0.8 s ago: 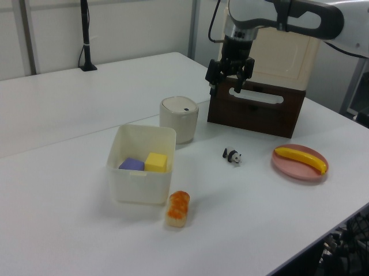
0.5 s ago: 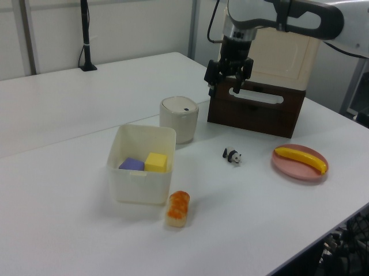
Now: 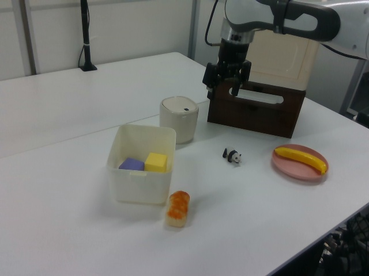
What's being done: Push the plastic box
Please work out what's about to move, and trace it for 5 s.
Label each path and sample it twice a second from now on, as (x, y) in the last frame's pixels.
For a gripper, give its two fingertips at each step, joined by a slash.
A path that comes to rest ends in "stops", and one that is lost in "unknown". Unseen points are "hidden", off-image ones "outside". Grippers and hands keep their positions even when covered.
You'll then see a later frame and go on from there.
translucent plastic box: (142, 163) (142, 163) (142, 163) (142, 163) (142, 163) (142, 163) (142, 163) (142, 163) (138, 163) (127, 161) (116, 160)
gripper: (234, 95)/(211, 99) (233, 96)/(210, 100) (224, 100)/(202, 105) (221, 101)/(205, 109) (219, 105)/(209, 116) (209, 118)/(201, 132) (199, 130)/(193, 145) (190, 140)/(185, 156) (183, 146)/(177, 162) (169, 149)/(164, 166) (155, 143)/(150, 162)

